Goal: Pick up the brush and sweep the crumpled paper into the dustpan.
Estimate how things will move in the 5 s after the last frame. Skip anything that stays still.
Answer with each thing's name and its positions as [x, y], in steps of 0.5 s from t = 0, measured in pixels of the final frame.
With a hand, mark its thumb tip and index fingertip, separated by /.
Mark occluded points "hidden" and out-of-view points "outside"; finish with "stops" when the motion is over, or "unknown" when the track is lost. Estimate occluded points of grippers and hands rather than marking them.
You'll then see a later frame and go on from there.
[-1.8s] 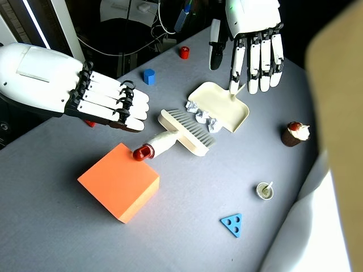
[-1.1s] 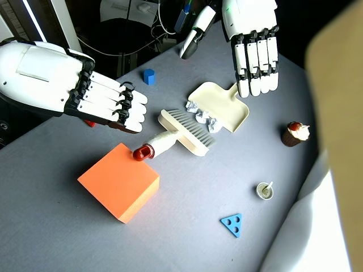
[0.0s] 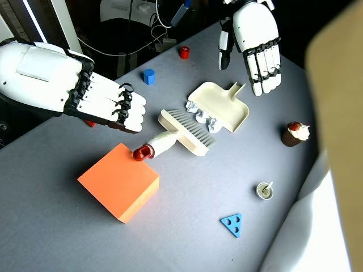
left robot hand: [94, 66]/[145, 101] [94, 65]/[145, 100] [94, 65]/[145, 99] [94, 66]/[145, 100] [94, 66]/[145, 100] [94, 66]/[145, 99] [98, 73]/[147, 99] [104, 86]/[149, 99] [113, 100]/[157, 102] [125, 116]/[173, 109] [137, 133]/[189, 116]
right robot hand: [222, 69]/[258, 95] [221, 75]/[252, 98] [222, 80]/[248, 100] [223, 81]/[248, 100] [220, 84]/[243, 101] [219, 86]/[239, 100] [222, 86]/[239, 98] [227, 85]/[242, 95] [230, 85]/[243, 94] [231, 87]/[243, 96] [233, 90]/[244, 99]

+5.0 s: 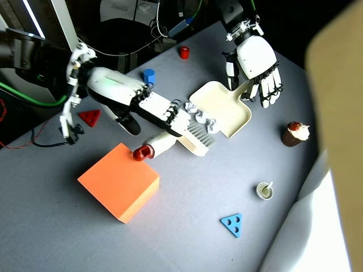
cream brush with red-tipped handle: [176, 136] [176, 136] [176, 136] [176, 137] [175, 137] [170, 134] [170, 126] [179, 108] [181, 100] [188, 101] [195, 102]
left robot hand: [137, 133]/[189, 116] [150, 136]/[202, 123] [155, 139]/[208, 129] [155, 140]/[208, 135] [155, 143]/[206, 140] [158, 152]/[192, 141] [164, 152]/[184, 136] [175, 138]/[184, 121] [175, 129]/[180, 113] [183, 123]/[184, 105] [193, 122]/[191, 105]

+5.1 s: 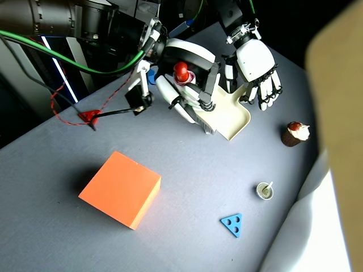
cream brush with red-tipped handle: [196, 102] [204, 100] [199, 102] [195, 104] [204, 103] [207, 100] [206, 96] [198, 95] [179, 97] [171, 102] [164, 106]
crumpled paper ball: hidden [217, 125] [219, 120] [221, 114] hidden hidden hidden [229, 108] [230, 109] [231, 112] [232, 115]
left robot hand: [195, 122]/[193, 105] [204, 118]/[200, 101] [199, 123]/[196, 105] [195, 127]/[192, 109] [204, 125]/[201, 107] [207, 120]/[203, 103] [205, 115]/[200, 98] [197, 116]/[192, 99] [178, 127]/[175, 108] [167, 127]/[170, 108] [156, 127]/[165, 108]
right robot hand: [231, 92]/[242, 100] [231, 92]/[242, 100] [231, 92]/[242, 101] [231, 92]/[242, 101] [231, 92]/[242, 100] [231, 92]/[242, 100] [231, 92]/[242, 100] [232, 92]/[242, 100] [232, 92]/[243, 101] [235, 92]/[251, 103] [238, 92]/[259, 106]

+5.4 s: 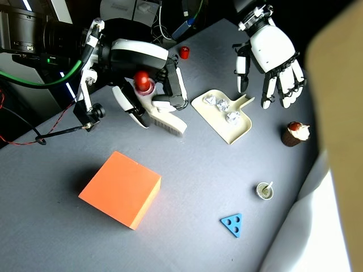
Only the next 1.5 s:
cream brush with red-tipped handle: [158, 109] [152, 121] [146, 133] [143, 141]
left robot hand: [147, 126]/[161, 109] [138, 122]/[163, 111] [128, 119]/[165, 114] [122, 116]/[166, 115]
right robot hand: [241, 92]/[265, 108] [238, 89]/[263, 106] [235, 86]/[261, 104] [233, 84]/[259, 103]

